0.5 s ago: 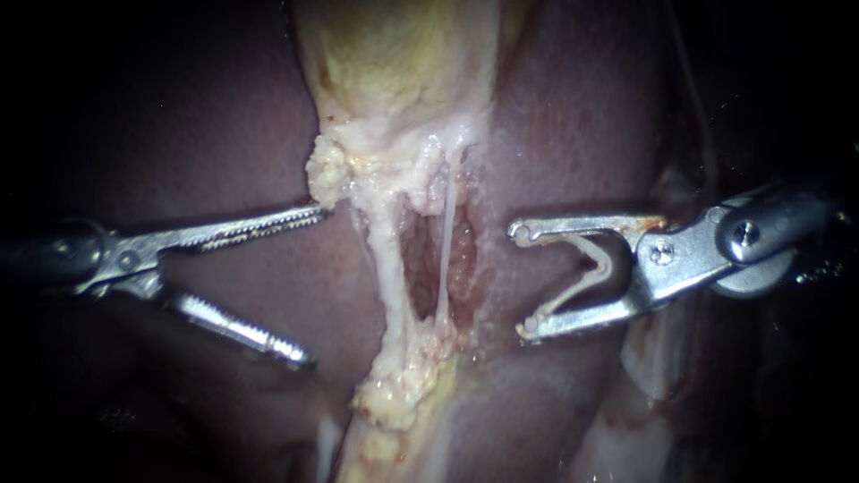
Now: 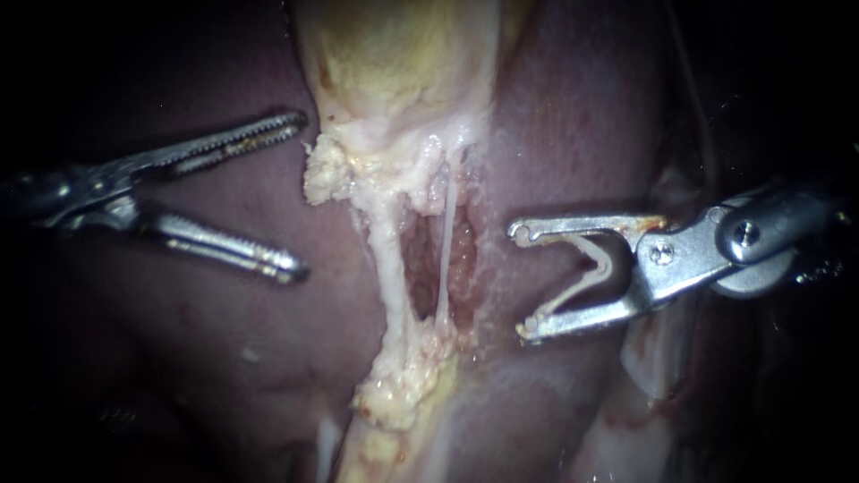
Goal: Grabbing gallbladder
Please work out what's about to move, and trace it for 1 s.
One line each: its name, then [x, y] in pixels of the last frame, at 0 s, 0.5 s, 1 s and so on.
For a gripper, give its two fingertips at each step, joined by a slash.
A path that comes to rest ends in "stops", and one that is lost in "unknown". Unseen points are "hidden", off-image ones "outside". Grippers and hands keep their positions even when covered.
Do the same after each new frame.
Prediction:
left gripper: [302, 121]/[303, 272] [365, 115]/[374, 188] [357, 137]/[358, 160]

